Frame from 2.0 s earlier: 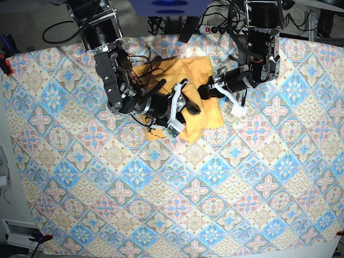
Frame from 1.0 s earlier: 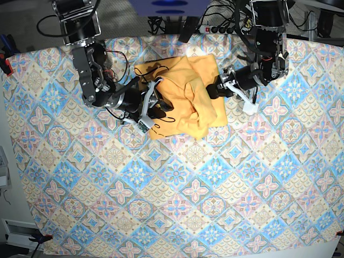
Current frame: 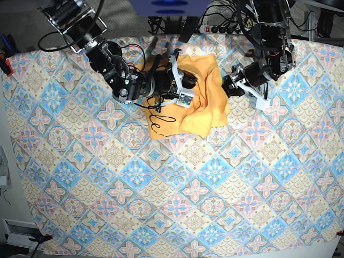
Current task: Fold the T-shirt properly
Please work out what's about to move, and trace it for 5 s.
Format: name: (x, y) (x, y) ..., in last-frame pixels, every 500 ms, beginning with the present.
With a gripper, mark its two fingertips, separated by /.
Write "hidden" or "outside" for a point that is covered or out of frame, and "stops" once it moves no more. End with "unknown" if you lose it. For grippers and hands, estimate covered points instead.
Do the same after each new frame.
yellow T-shirt with black lettering: (184, 96) (185, 96) (186, 95) (187, 95) (188, 93) (188, 92) (191, 92) (193, 92) (193, 92) (193, 92) (191, 97)
robot's left gripper: (223, 89)/(216, 91) (223, 88)/(216, 90) (223, 89)/(216, 91) (225, 89)/(218, 91) (237, 85)/(231, 88) (239, 81)/(233, 84) (252, 72)/(246, 75) (247, 77)/(239, 77) (206, 67)/(206, 67) (195, 59)/(195, 59) (205, 75)/(205, 75)
robot's right gripper: (188, 76)/(187, 80) (155, 96)/(153, 99) (167, 69)/(165, 73) (191, 73)/(190, 77) (188, 101)/(186, 104) (211, 110)/(210, 113) (205, 118)/(203, 121) (171, 138)/(169, 141) (163, 131)/(161, 134) (165, 130)/(163, 133) (151, 118)/(149, 121)

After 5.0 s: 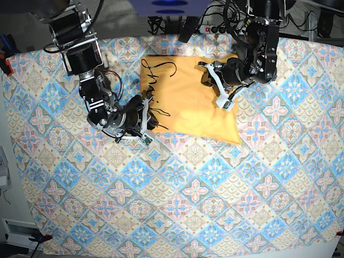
yellow T-shirt with black lettering: (191, 97) (188, 104) (187, 110) (188, 111) (188, 111) (188, 111) (179, 116) (166, 125) (154, 131) (143, 136) (128, 142)
robot's left gripper: (205, 75)/(205, 75) (204, 107)/(204, 107) (213, 135)/(213, 135) (255, 105)/(255, 105) (270, 88)/(270, 88) (268, 82)/(268, 82) (270, 82)/(270, 82) (270, 87)/(270, 87) stops
robot's right gripper: (151, 118)/(149, 121) (135, 96)/(133, 99) (142, 95)/(140, 98) (188, 96)/(186, 100) (221, 87)/(220, 91) (220, 89)/(218, 92) (203, 114)/(201, 117) (168, 137)/(166, 139) (169, 111)/(167, 114) (170, 100)/(168, 102) (139, 117)/(137, 119)

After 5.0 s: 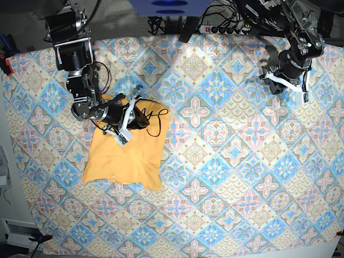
yellow T-shirt with black lettering: (128, 142) (98, 148) (95, 146) stops
robot's left gripper: (270, 88)/(270, 88) (270, 88)/(270, 88) (270, 88)/(269, 88) (265, 89)/(265, 89) (266, 89)/(266, 89) (266, 89)/(265, 89) (265, 87)/(265, 87) (264, 63)/(264, 63) (264, 23)/(264, 23) (249, 2)/(249, 2) outside
robot's right gripper: (139, 117)/(137, 119) (107, 122)/(105, 123) (106, 115)/(103, 117) (110, 105)/(108, 107) (101, 103)/(99, 105) (95, 102)/(93, 104) (89, 99)/(86, 100) (73, 65)/(70, 66) (69, 23)/(68, 23) outside outside

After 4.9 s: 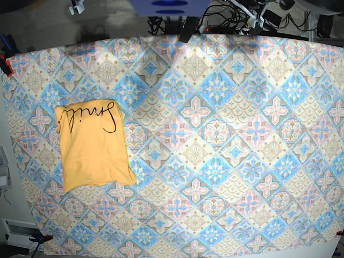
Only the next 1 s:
robot's left gripper: outside outside (223, 0)/(223, 0)
robot's right gripper: outside outside (125, 5)/(125, 5)

